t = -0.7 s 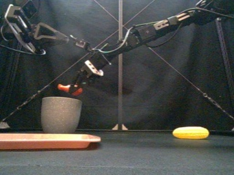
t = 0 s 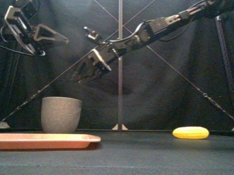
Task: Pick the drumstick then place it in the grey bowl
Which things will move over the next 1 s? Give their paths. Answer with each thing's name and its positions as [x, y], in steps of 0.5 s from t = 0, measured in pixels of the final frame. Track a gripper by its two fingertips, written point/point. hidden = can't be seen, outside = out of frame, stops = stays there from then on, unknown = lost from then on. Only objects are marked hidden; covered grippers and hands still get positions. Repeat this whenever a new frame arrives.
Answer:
left gripper: [68, 41]/[68, 42] [69, 43]/[69, 45] [70, 49]/[70, 50]
right gripper: [72, 80]/[80, 83] [112, 60]/[116, 66] [133, 51]/[135, 60]

